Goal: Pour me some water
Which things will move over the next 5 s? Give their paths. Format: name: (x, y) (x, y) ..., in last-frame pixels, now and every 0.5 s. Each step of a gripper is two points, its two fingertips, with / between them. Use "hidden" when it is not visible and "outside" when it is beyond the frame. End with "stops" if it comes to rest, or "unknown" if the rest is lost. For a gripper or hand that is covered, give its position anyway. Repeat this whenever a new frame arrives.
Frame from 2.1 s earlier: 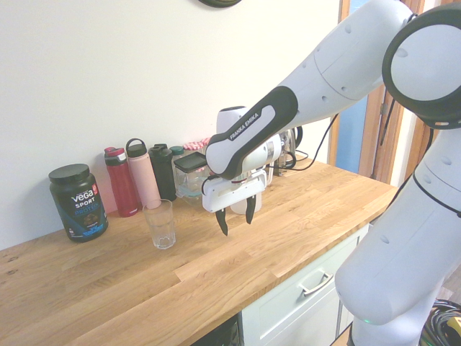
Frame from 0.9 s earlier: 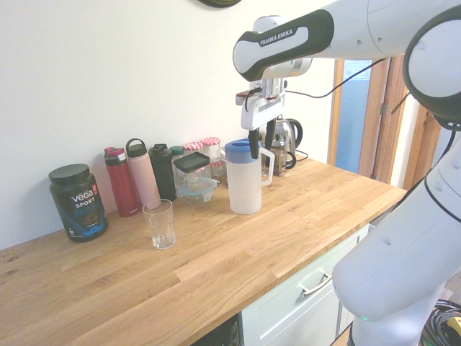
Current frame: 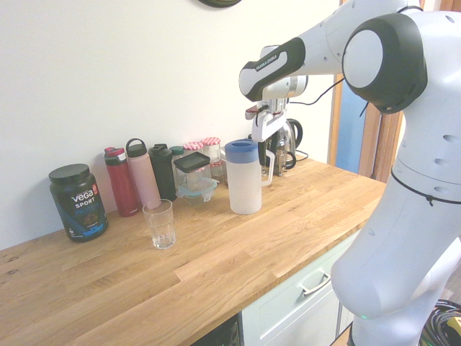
plastic pitcher with blue lid: (245, 177) (244, 177) (244, 176) (245, 175) (238, 176) (224, 177) (210, 179) (205, 185) (205, 191) (203, 193) (201, 195)
robot gripper: (263, 166)/(273, 156) (260, 168)/(269, 158) (261, 166)/(266, 161) (263, 165)/(266, 161) (256, 164)/(259, 161) (241, 163)/(244, 159) (227, 161)/(230, 158) (221, 165)/(223, 161) (218, 169)/(221, 166) (214, 170)/(216, 167) (209, 172)/(211, 169)

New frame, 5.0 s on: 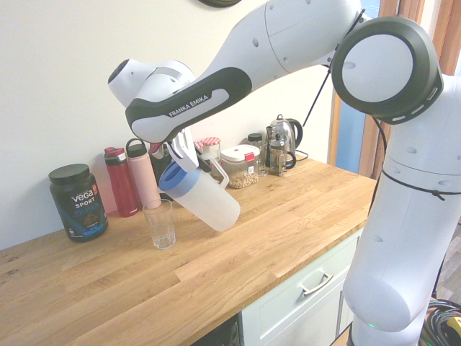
plastic pitcher with blue lid: (201, 195) (201, 194) (201, 193) (198, 192) (208, 180) (227, 167) (244, 164) (248, 163) (249, 172) stops
robot gripper: (209, 172)/(211, 169) (206, 172)/(208, 169) (205, 171)/(207, 168) (204, 170)/(206, 166) (219, 159)/(222, 155) (243, 150)/(247, 147) (260, 156)/(265, 153) (263, 161)/(268, 159) (264, 169)/(269, 167) (265, 172)/(270, 169) (261, 175)/(274, 168)

